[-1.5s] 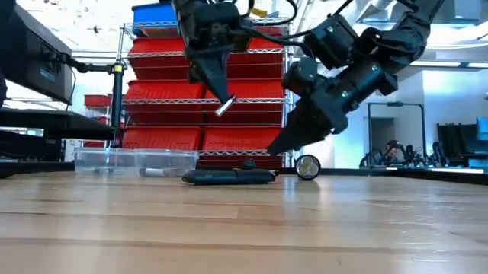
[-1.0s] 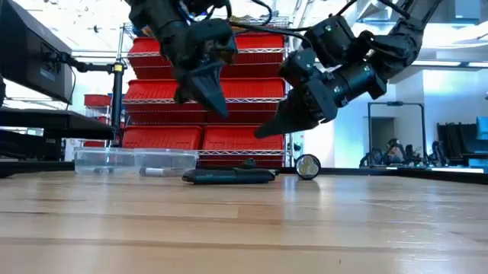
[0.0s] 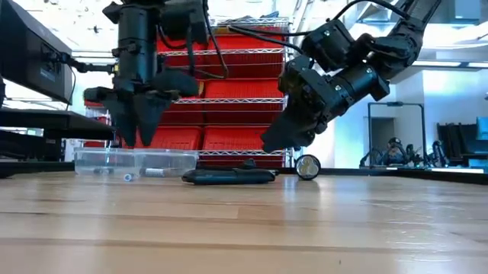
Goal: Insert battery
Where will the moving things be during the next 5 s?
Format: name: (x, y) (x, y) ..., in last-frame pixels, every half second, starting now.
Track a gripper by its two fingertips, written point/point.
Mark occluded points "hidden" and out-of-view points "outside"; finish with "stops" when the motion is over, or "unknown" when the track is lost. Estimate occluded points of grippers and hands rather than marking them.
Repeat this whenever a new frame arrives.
silver and black battery: (128, 177) (138, 178) (147, 179) (156, 180) (161, 181) (166, 181) (172, 182) (187, 181) stops
black remote control: (229, 177) (229, 177) (229, 177) (229, 177) (229, 177) (229, 177) (229, 177) (241, 176) stops
left gripper: (146, 146)/(131, 146) (146, 158)/(139, 155) (146, 169)/(147, 163) (146, 180)/(156, 171) (148, 183)/(160, 176) (150, 186)/(165, 180) (154, 185)/(180, 180) (198, 157)/(217, 148) (192, 168)/(203, 160) (186, 180)/(190, 172) (183, 189)/(182, 182)
right gripper: (265, 152)/(261, 138) (266, 153)/(262, 139) (267, 154)/(263, 140) (268, 155)/(265, 142) (273, 159)/(270, 149) (278, 164)/(274, 157) (280, 165)/(277, 158) (281, 168)/(279, 162) (284, 171)/(282, 166) (287, 175)/(284, 169) (291, 178)/(287, 172)

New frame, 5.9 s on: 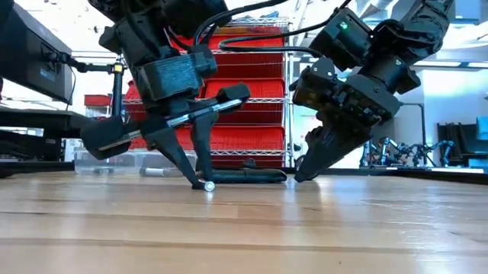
silver and black battery: (205, 185) (233, 186) (262, 186) (256, 186) (250, 185) (248, 185) (246, 184) (249, 186) (247, 186) (240, 184) (236, 184)
left gripper: (198, 187)/(210, 182) (219, 168)/(229, 162) (234, 138)/(241, 129) (234, 149)/(243, 141) (233, 161)/(243, 154) (232, 174)/(235, 170) (231, 186)/(226, 186) (243, 189)/(235, 187) (252, 189)/(242, 186) (251, 186)/(244, 183) (245, 186)/(239, 183)
right gripper: (298, 182)/(295, 176) (295, 186)/(287, 179) (288, 192)/(273, 184) (275, 191)/(265, 185) (265, 190)/(259, 185) (267, 191)/(261, 185) (270, 191)/(264, 184) stops

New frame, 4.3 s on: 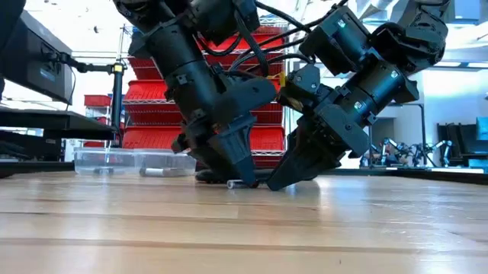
silver and black battery: (242, 184) (238, 184) (233, 181) (228, 167) (231, 161) (232, 165) (231, 170) hidden hidden hidden hidden
left gripper: (254, 186)/(246, 183) (247, 186)/(241, 183) (240, 183)/(235, 179) (231, 166)/(228, 163) (234, 159)/(231, 156) (232, 165)/(229, 162) (227, 171)/(224, 168) (222, 164)/(219, 162) (209, 127)/(206, 124) (130, 101)/(124, 96) (38, 146)/(31, 141)
right gripper: (273, 191)/(267, 184) (273, 191)/(267, 184) (273, 191)/(267, 184) (273, 191)/(267, 184) (271, 190)/(266, 183) (271, 190)/(266, 183) (271, 190)/(266, 183) (272, 178)/(267, 171) (277, 127)/(273, 119) (291, 118)/(285, 106) (296, 124)/(286, 113)

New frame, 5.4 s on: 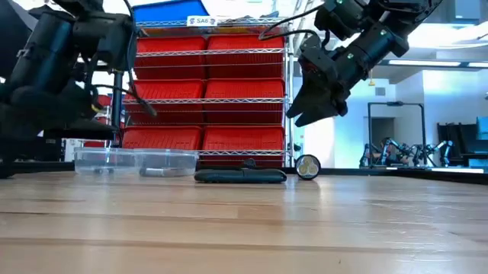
black battery cover: (3, 174) (3, 174) (37, 153) (178, 14) (217, 6) (233, 9) (250, 18) (270, 32) (266, 35) (257, 36) (247, 36)
left gripper: (3, 175)/(8, 167) (2, 176)/(6, 170) (44, 152)/(50, 147) (169, 21)/(166, 11) (208, 7)/(204, 1) (223, 13)/(218, 2) (232, 21)/(228, 6) (237, 30)/(239, 12) (239, 33)/(241, 18) (239, 34)/(241, 24) (240, 35)/(242, 30)
right gripper: (297, 126)/(287, 116) (297, 126)/(287, 116) (298, 127)/(288, 117) (271, 72)/(267, 59) (249, 11)/(247, 2) (251, 10)/(247, 1) (262, 23)/(256, 9) (275, 35)/(268, 20) (268, 37)/(263, 25) (257, 36)/(254, 27) (246, 35)/(244, 30)

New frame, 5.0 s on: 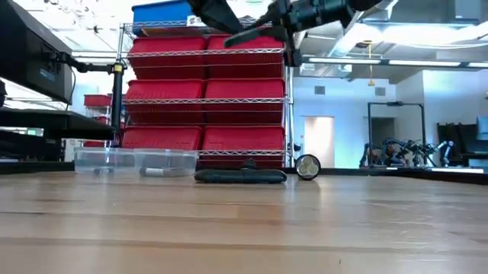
black remote control: (240, 176) (240, 176) (240, 176) (240, 176) (240, 176) (240, 176) (240, 175) (242, 175) (247, 175) (251, 176) (252, 177)
black battery cover: (247, 36) (243, 36) (238, 36) (234, 36) (220, 51) (198, 89) (207, 139) (214, 168) (221, 170) (211, 176) (187, 179)
left gripper: (240, 35)/(242, 30) (235, 41)/(236, 34) (230, 46)/(230, 39) (226, 49)/(226, 42) (213, 64)/(213, 57) (190, 102)/(189, 95) (197, 150)/(192, 146) (205, 180)/(196, 177) (213, 178)/(203, 176) (217, 176)/(203, 174) (195, 163)/(184, 161)
right gripper: (246, 35)/(244, 30) (242, 35)/(240, 30) (239, 35)/(236, 30) (238, 34)/(236, 24) (256, 50)/(255, 32) (289, 88)/(289, 68) (298, 114)/(300, 95) (304, 130)/(308, 111) stops

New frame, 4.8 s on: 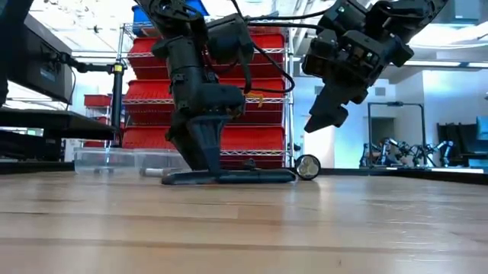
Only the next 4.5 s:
black battery cover: (190, 178) (182, 180) (182, 180) (181, 180) (180, 180) (178, 180) (177, 180) (178, 180) (183, 180) (172, 179)
left gripper: (216, 175)/(200, 174) (164, 144)/(159, 140) (141, 169)/(145, 165) (132, 183)/(140, 179) (146, 183)/(150, 178) (160, 182)/(160, 177) (174, 182)/(170, 177) (180, 182)/(176, 177) (187, 178)/(183, 174) (175, 177)/(172, 174)
right gripper: (306, 131)/(310, 112) (304, 132)/(308, 115) (303, 159)/(303, 149) (301, 176)/(298, 170) (297, 179)/(293, 173) (294, 182)/(289, 175) stops

